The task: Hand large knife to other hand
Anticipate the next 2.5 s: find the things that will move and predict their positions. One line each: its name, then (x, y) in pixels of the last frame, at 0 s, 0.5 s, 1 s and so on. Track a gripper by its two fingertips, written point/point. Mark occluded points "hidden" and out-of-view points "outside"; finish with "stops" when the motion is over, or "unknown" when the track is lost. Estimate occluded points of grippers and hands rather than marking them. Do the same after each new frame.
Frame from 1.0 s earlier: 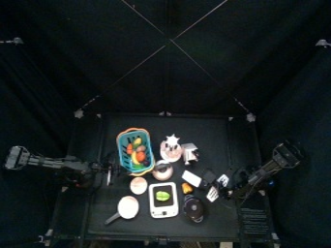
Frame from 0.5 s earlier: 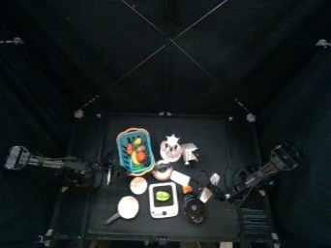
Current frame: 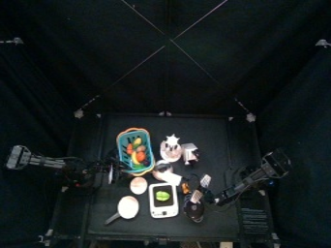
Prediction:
large white-bladed toy knife: (175, 179) (164, 183) (160, 181) (158, 180) stops
left gripper: (130, 174)/(128, 159) (140, 179)/(138, 162) (143, 178)/(141, 163) (146, 178)/(144, 166) (147, 177)/(145, 170) (148, 176)/(147, 173)
right gripper: (180, 183)/(183, 179) (172, 185)/(173, 181) (167, 183)/(168, 179) (165, 182)/(166, 178) stops

